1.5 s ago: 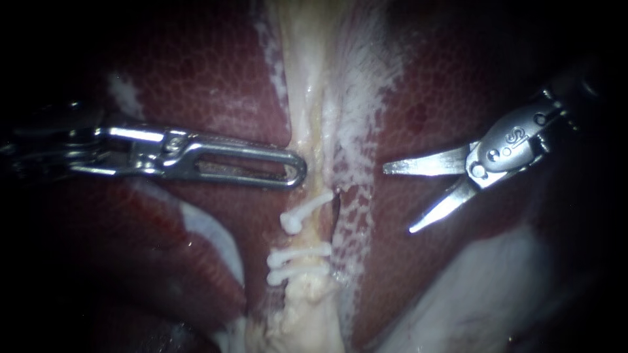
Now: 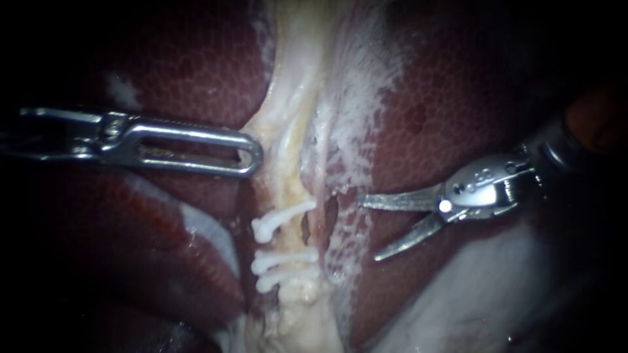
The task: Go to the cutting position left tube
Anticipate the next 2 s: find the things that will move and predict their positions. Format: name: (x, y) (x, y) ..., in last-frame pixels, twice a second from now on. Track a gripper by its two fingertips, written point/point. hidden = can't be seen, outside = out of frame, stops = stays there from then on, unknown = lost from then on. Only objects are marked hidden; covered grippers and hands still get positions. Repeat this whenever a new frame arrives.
right gripper: (357, 201)/(375, 259) (331, 210)/(347, 260) (306, 218)/(319, 261) (294, 227)/(293, 261) (290, 230)/(277, 257)

